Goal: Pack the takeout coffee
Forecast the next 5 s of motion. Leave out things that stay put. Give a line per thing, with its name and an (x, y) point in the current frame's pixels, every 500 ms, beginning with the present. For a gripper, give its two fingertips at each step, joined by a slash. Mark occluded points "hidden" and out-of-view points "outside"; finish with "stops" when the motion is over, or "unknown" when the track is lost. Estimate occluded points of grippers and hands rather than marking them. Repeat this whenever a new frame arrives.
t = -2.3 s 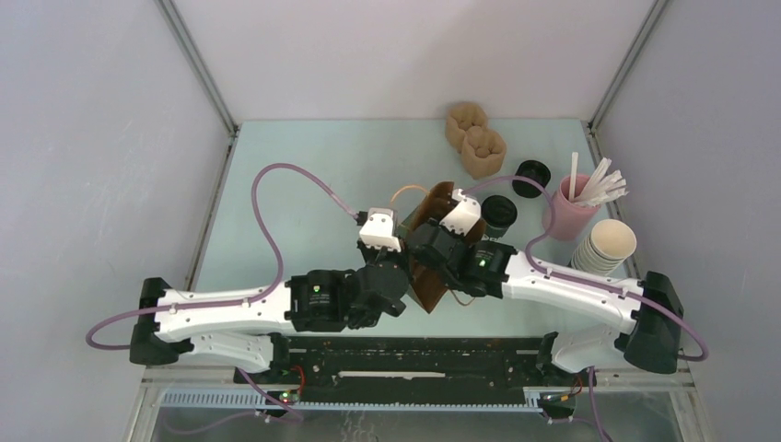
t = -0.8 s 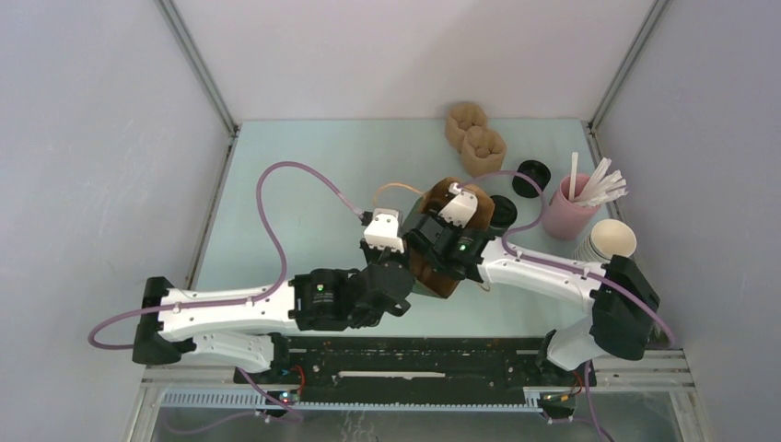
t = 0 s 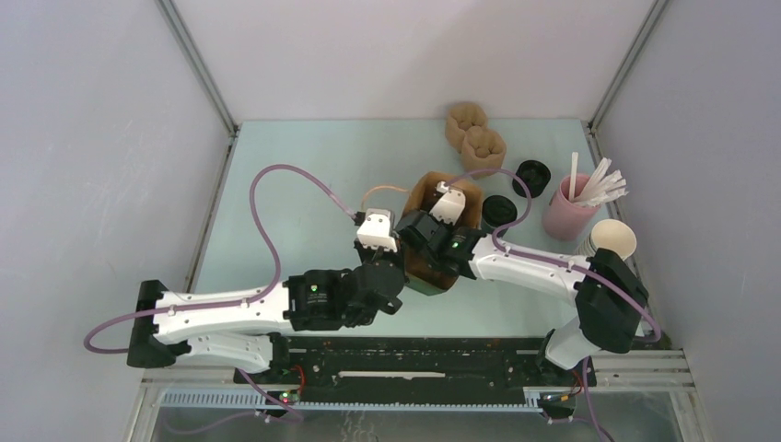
green paper bag: (439, 236) (438, 232) (429, 230) (424, 230) (427, 229) (433, 231) (428, 226) (422, 226) (421, 233) (421, 240) (423, 245)
brown pulp cup carrier: (438, 232) (437, 231) (429, 231) (425, 233) (427, 234) (430, 233) (421, 226) (415, 221) (418, 222) (422, 233) (421, 246)
robot's left gripper: (404, 241)/(404, 241) (402, 237)/(402, 237) (400, 238)/(400, 238) (402, 239)/(402, 239) (402, 240)/(402, 240) (404, 238)/(404, 238) (393, 233)/(393, 233) (384, 235)/(384, 235) stops
robot's right gripper: (421, 236)/(423, 236) (427, 240)/(427, 240) (415, 240)/(416, 240) (412, 245)/(413, 245) (410, 244)/(412, 244) (407, 238)/(424, 238) (420, 216)/(444, 213) (427, 215)/(450, 207) (456, 206)/(479, 199) (460, 234)/(483, 228) (470, 218)/(495, 210)

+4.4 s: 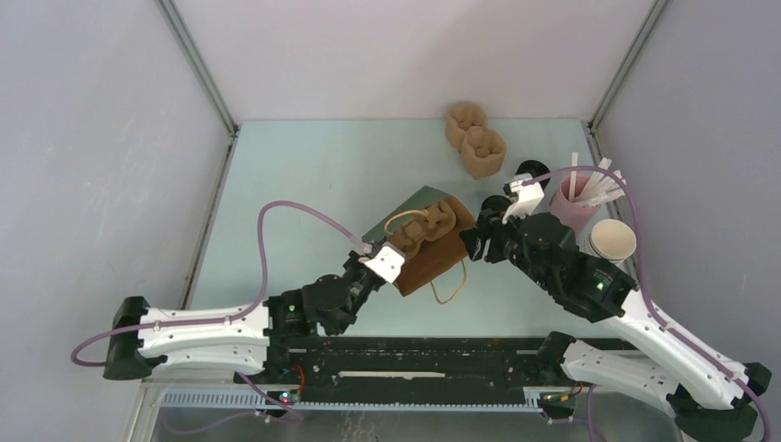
green paper bag: (421, 239) (423, 244) (421, 250) (417, 252) (413, 247) (408, 242) (409, 246) (409, 248) (405, 247) (402, 246) (399, 242)
brown pulp cup carrier: (422, 231) (421, 243) (417, 255) (412, 262) (409, 257) (406, 252) (408, 255) (407, 259) (403, 261) (400, 262) (397, 258)
robot's left gripper: (386, 237)/(386, 237) (388, 237)/(388, 237) (384, 240)/(384, 240) (380, 241)/(380, 241) (352, 216)/(383, 235) (333, 211)/(368, 228) (322, 219)/(353, 223) (350, 239)/(373, 242) (361, 249)/(361, 249) (353, 247)/(353, 247) (350, 248)/(350, 248)
robot's right gripper: (460, 232)/(482, 226) (468, 219)/(492, 212) (454, 219)/(473, 213) (452, 224)/(470, 216) (452, 208)/(452, 208) (449, 216)/(449, 216) (445, 218)/(445, 218) (448, 216)/(448, 216) (453, 214)/(453, 214) (449, 222)/(449, 222) (446, 220)/(446, 220)

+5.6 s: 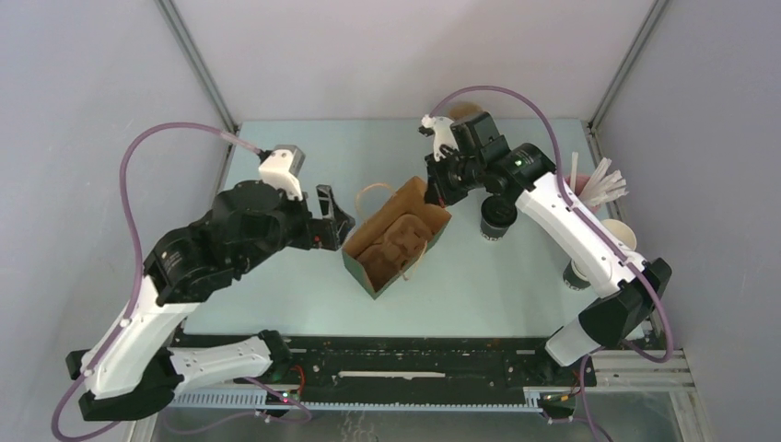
green paper bag: (395, 237) (397, 222) (396, 210) (396, 208) (398, 216) stops
brown pulp cup carrier: (394, 249) (393, 215) (394, 203) (395, 201) (397, 209) (399, 216) (398, 216) (397, 215) (395, 215) (397, 228) (399, 236)
robot's left gripper: (316, 214)/(354, 219) (350, 193)/(386, 205) (348, 194)/(383, 209) (364, 214)/(397, 232) (372, 225)/(403, 246) (360, 216)/(395, 238) (374, 224)/(404, 251) (375, 224)/(407, 251) (290, 193)/(329, 202) (311, 220)/(349, 226) (335, 226)/(363, 230)
robot's right gripper: (427, 199)/(427, 199) (413, 180)/(413, 180) (415, 173)/(415, 173) (427, 188)/(427, 188) (433, 211)/(433, 211) (441, 224)/(441, 224) (442, 233)/(442, 233) (444, 232)/(444, 232) (441, 216)/(441, 216) (440, 212)/(440, 212) (440, 202)/(440, 202)

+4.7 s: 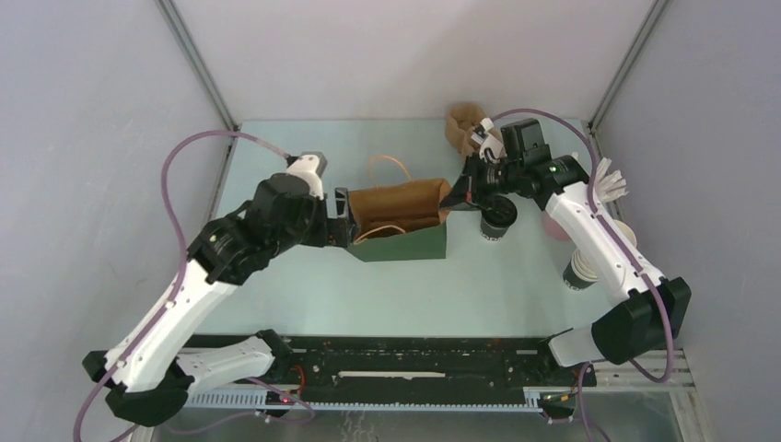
green paper bag: (397, 221) (403, 221) (406, 225) (406, 223) (406, 223) (406, 223) (377, 206) (408, 231) (410, 235) (411, 238) (402, 240)
brown pulp cup carrier: (398, 233) (400, 238) (404, 242) hidden hidden hidden hidden (414, 250) (416, 252) (419, 254) (409, 256)
robot's left gripper: (323, 223)/(358, 226) (341, 225)/(359, 227) (335, 221)/(362, 224) (311, 218)/(344, 215) (380, 212)/(392, 195) (377, 195)/(383, 177) (352, 140)/(352, 140) (348, 183)/(348, 183) (337, 180)/(337, 180) (323, 165)/(323, 165) (334, 197)/(334, 197)
robot's right gripper: (441, 206)/(441, 206) (441, 203)/(445, 204) (436, 205)/(457, 207) (444, 188)/(470, 175) (410, 160)/(427, 151) (411, 150)/(414, 149) (416, 151)/(416, 151) (406, 171)/(406, 171) (414, 167)/(414, 167) (410, 157)/(410, 157) (395, 191)/(395, 191)

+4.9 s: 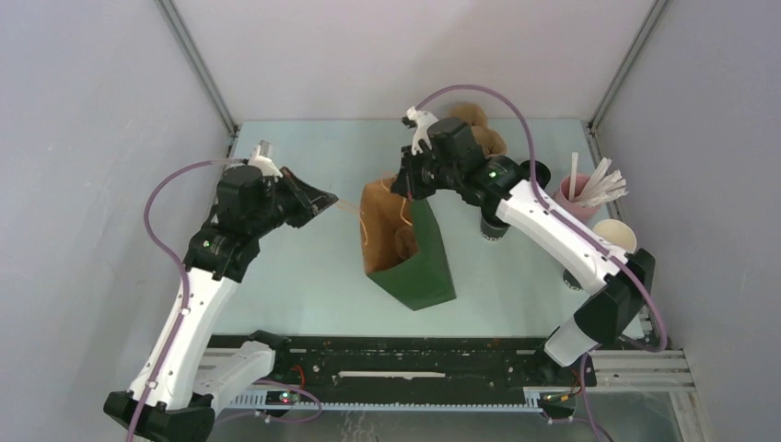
green paper bag: (406, 243) (372, 224) stops
brown pulp cup carrier: (414, 259) (378, 235) (381, 243) stops
robot's right gripper: (394, 187)/(394, 187) (389, 172)/(389, 172) (406, 172)/(413, 170) (433, 181)/(466, 168) (495, 207)/(532, 206) (483, 206)/(518, 206) (485, 206)/(518, 205) stops

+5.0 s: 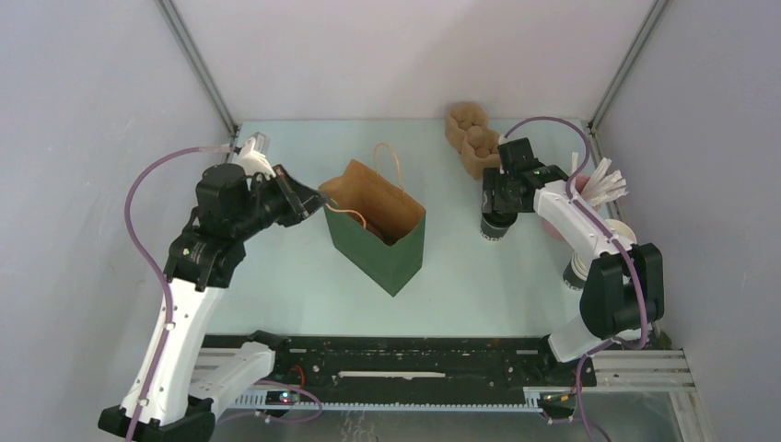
black lidded coffee cup: (497, 217) (497, 203) (473, 185) (415, 175) (383, 185) (381, 191) stops
robot's left gripper: (327, 196)/(327, 196) (332, 197)/(332, 197) (338, 192)/(338, 192) (336, 193)/(336, 193) (322, 207)/(330, 205) (307, 222)/(325, 195) (309, 217)/(322, 182) (327, 227)/(336, 206) (322, 226)/(334, 200) (331, 226)/(342, 205) (330, 215)/(333, 209)
robot's right gripper: (489, 209)/(516, 209) (493, 196)/(520, 197) (489, 181)/(518, 176) (423, 182)/(452, 164) (383, 193)/(410, 172) (382, 199)/(408, 178) (383, 198)/(409, 179) (382, 199)/(408, 180) (379, 203)/(405, 184) stops

